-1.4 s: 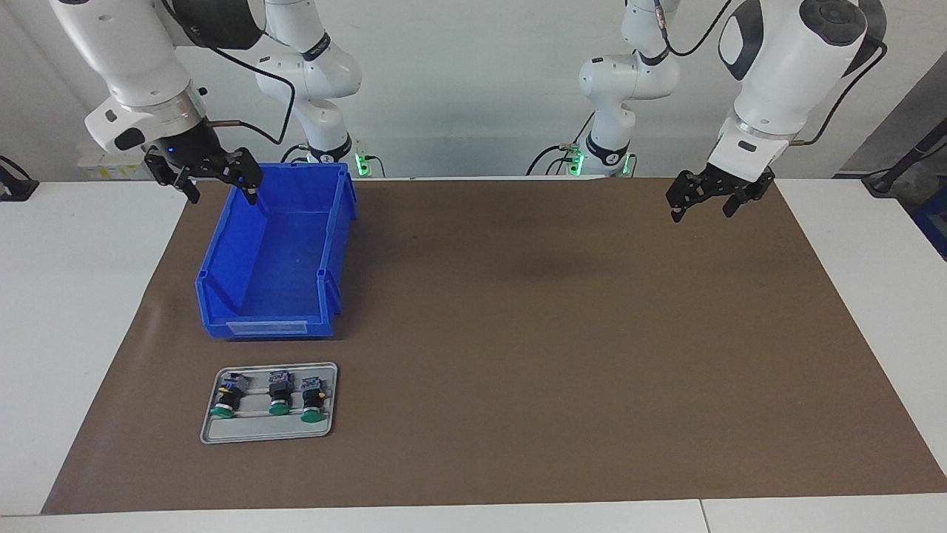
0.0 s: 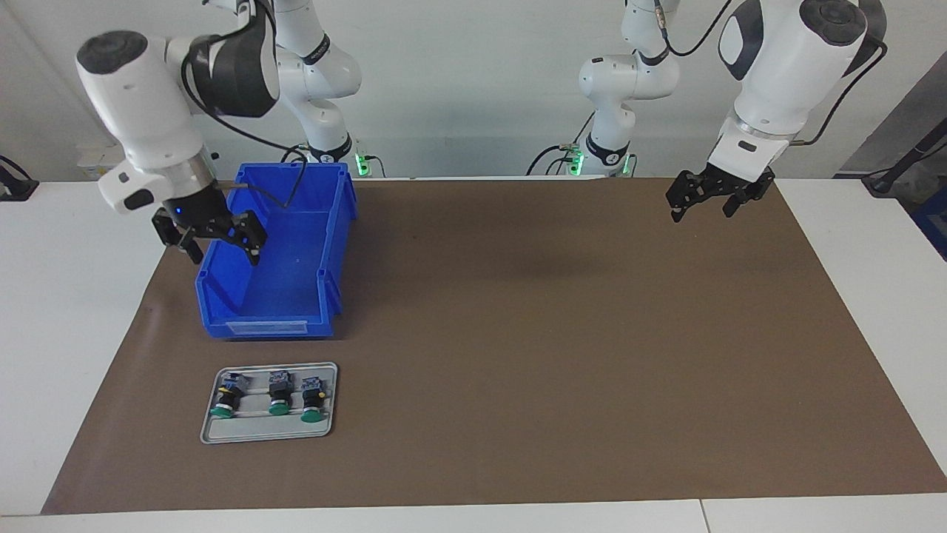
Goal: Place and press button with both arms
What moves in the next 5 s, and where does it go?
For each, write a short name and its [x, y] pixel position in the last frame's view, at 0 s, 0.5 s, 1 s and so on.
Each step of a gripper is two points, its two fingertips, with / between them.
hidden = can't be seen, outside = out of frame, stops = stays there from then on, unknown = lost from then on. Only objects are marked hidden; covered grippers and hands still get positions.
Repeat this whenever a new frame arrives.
green-capped push button: [280, 394] [280, 394] [280, 394] [280, 394] [273, 398] [281, 385] [339, 332] [434, 307] [503, 295] [515, 296] [516, 298]
robot's left gripper: [679, 217]/[727, 212] [679, 217]/[727, 212] [679, 217]/[727, 212] [679, 217]/[727, 212] [679, 217]/[727, 212] [679, 217]/[727, 212] [679, 217]/[727, 212] [679, 217]/[727, 212] [677, 217]/[726, 212] [666, 216]/[715, 212] [655, 216]/[705, 213]
robot's right gripper: [217, 324]/[268, 325] [236, 376]/[282, 376] [245, 382]/[288, 380] [255, 384]/[288, 382] [263, 389]/[283, 387] [252, 352]/[275, 355] [346, 309]/[359, 323] [455, 287]/[460, 303] [514, 287]/[516, 300] [523, 288]/[524, 301] [521, 280]/[527, 303]

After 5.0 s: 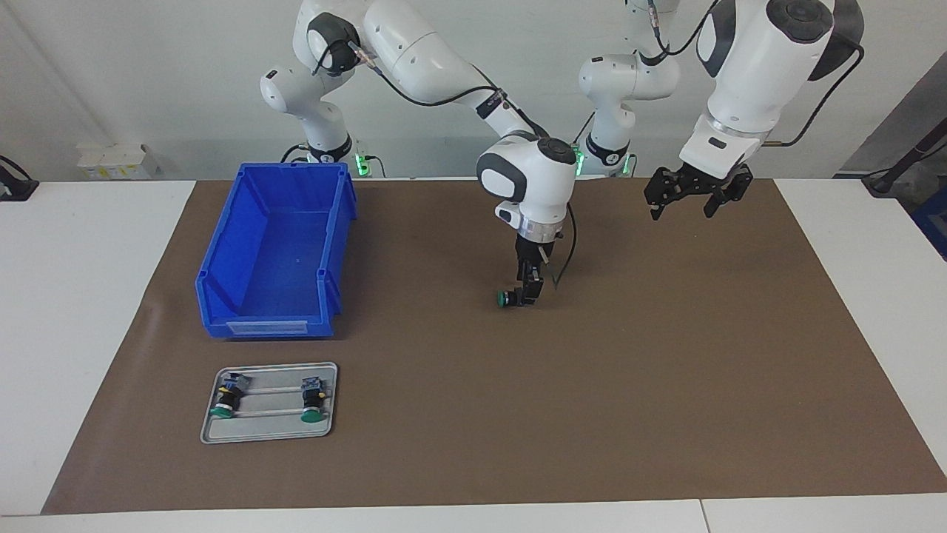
robot's left gripper: [657, 216]/[706, 213] [632, 223]/[683, 227] [567, 242]/[614, 260] [523, 262]/[554, 291] [497, 272]/[515, 302] [496, 280]/[510, 310] [494, 287]/[508, 317] [494, 288]/[505, 313] [495, 295]/[501, 308] [498, 295]/[504, 309] [504, 301]/[513, 316]
robot's right gripper: [521, 281]/[526, 303] [456, 266]/[472, 295] [335, 267]/[366, 291] [253, 252]/[292, 271] [193, 218]/[240, 233] [178, 179]/[230, 190] [187, 188]/[239, 192] stops

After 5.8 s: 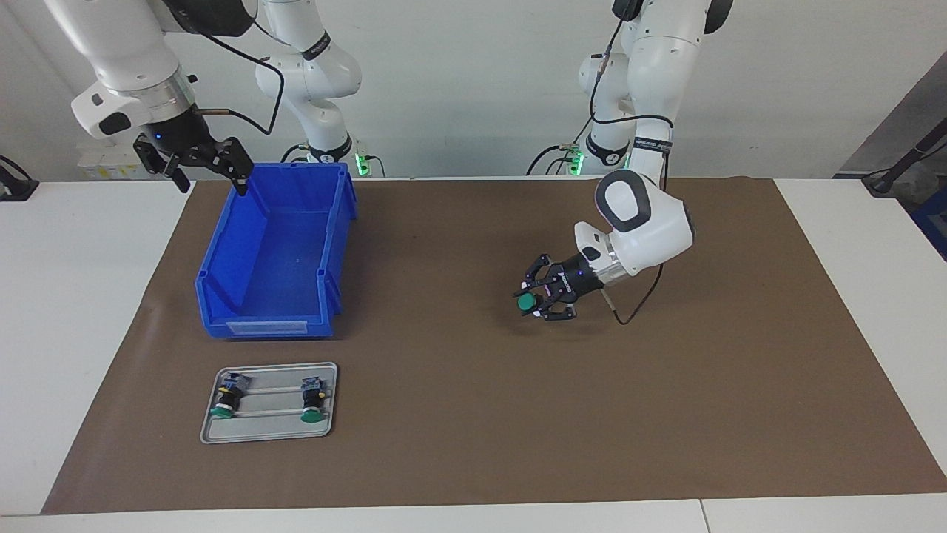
green-capped push button: [534, 306] [543, 293] [550, 283] [551, 280] [548, 284] [543, 288] stops
robot's left gripper: [517, 298]/[524, 315] [531, 286]/[539, 302] [541, 274]/[548, 290] [538, 272]/[545, 288] [536, 276]/[543, 292] [526, 280]/[533, 296] [525, 282]/[532, 298] [525, 281]/[533, 299] [527, 276]/[540, 305] [531, 274]/[545, 306] [524, 279]/[548, 309]

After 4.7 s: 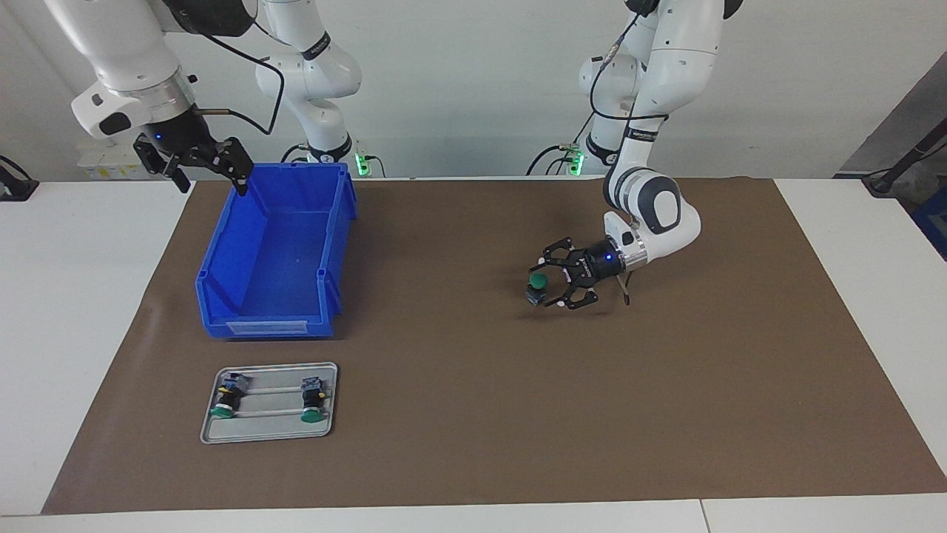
robot's left gripper: [535, 278]/[551, 310] [519, 278]/[546, 306] [509, 274]/[541, 296] [498, 265]/[533, 287] [493, 255]/[528, 279] [492, 253]/[527, 278] [494, 253]/[530, 278] [493, 249]/[535, 278] [504, 252]/[552, 281] [565, 272]/[617, 300] [594, 261]/[634, 294]

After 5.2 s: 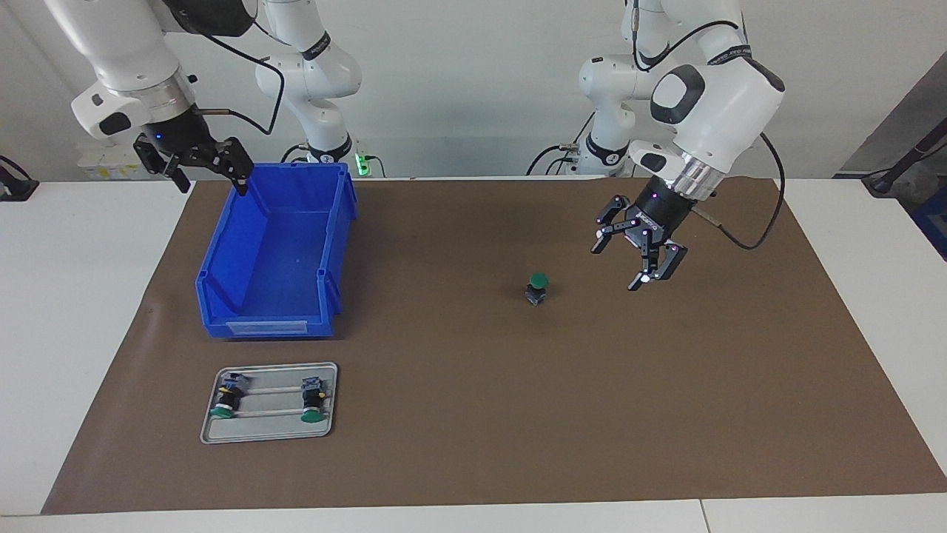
robot's left gripper: [598, 253]/[632, 288] [611, 223]/[652, 252] [636, 213]/[685, 219] [650, 210]/[701, 205] [649, 213]/[696, 211] [638, 214]/[685, 213] [605, 216]/[623, 217] [556, 246]/[556, 246] [547, 270]/[547, 270] [541, 277]/[541, 277] [537, 279]/[538, 279]

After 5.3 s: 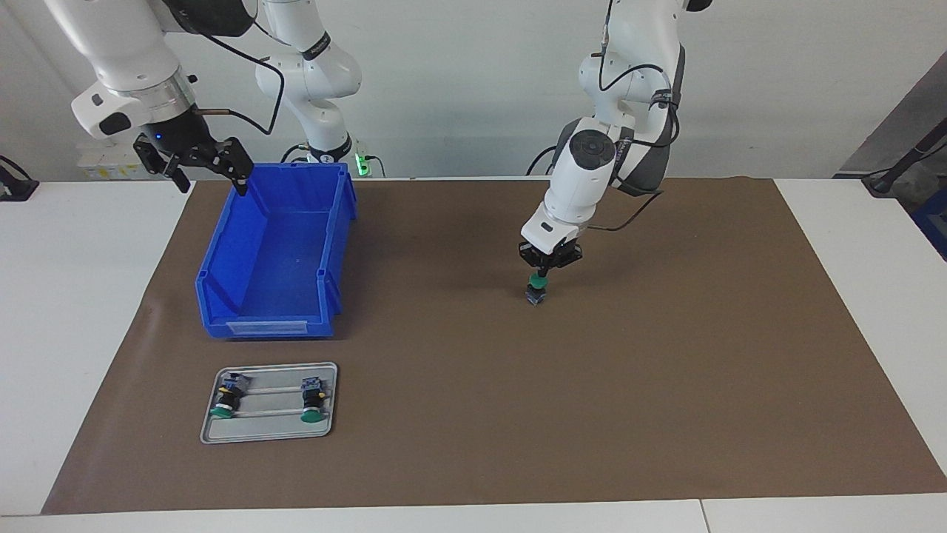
green-capped push button: [536, 289] [536, 289] [536, 289] [536, 289] [536, 289] [536, 289] [536, 289] [536, 289] [536, 292] [494, 297] [373, 298]
robot's left gripper: [541, 274]/[541, 274] [589, 260]/[592, 259] [673, 232]/[703, 230] [682, 206]/[730, 202] stops
robot's right gripper: [188, 188]/[242, 191] [188, 188]/[242, 191] [187, 188]/[241, 191] [288, 209]/[340, 205] [440, 247]/[486, 236] [506, 278]/[545, 264] [520, 293]/[555, 278] [522, 295]/[553, 280] [531, 296]/[543, 290] [476, 307]/[492, 303] [321, 292]/[340, 288]

